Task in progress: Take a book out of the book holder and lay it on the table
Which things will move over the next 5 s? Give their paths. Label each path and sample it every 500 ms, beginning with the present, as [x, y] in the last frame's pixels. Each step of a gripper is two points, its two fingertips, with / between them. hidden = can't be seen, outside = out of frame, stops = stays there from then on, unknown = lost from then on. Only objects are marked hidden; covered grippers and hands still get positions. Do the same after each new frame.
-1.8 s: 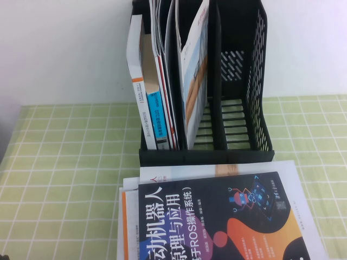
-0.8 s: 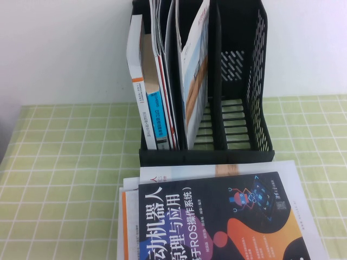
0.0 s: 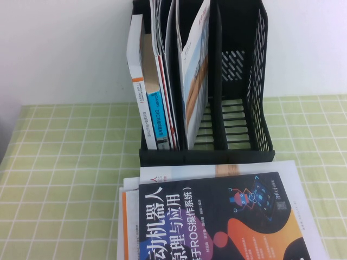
white booklet with car cover: [195, 73] [195, 73] [195, 73] [195, 73] [195, 73] [195, 73] [195, 73] [196, 72] [200, 70] [214, 62] [225, 73]
robot's left gripper: outside outside [26, 169]/[26, 169] [95, 109]/[95, 109] [148, 29]/[148, 29] [168, 39]/[169, 39] [168, 52]/[168, 52] [168, 52]/[168, 52] [168, 52]/[168, 52] [160, 4]/[160, 4] outside
robot's right gripper: outside outside outside outside [329, 167]/[330, 167] [236, 83]/[238, 81] [170, 80]/[192, 70] [178, 85]/[198, 79] [190, 54]/[191, 54] outside outside

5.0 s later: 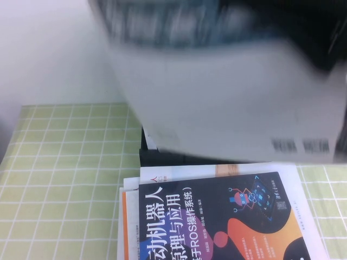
white booklet with car cover: [225, 73] [223, 133] [221, 194] [220, 218] stops
robot's left gripper: outside outside outside outside outside outside [18, 156]/[18, 156] [32, 221]/[32, 221] [38, 229]/[38, 229] outside outside
robot's right gripper: outside [260, 126]/[260, 125] [203, 176]/[203, 175] [171, 243]/[171, 243] [183, 254]/[180, 241] outside/[180, 246] [168, 218]/[169, 217] [254, 221]/[254, 221] outside outside outside

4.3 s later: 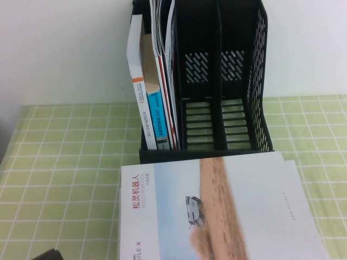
robot's left gripper: [60, 254]/[60, 254] outside [29, 256]/[29, 256] [1, 248]/[1, 248] outside stops

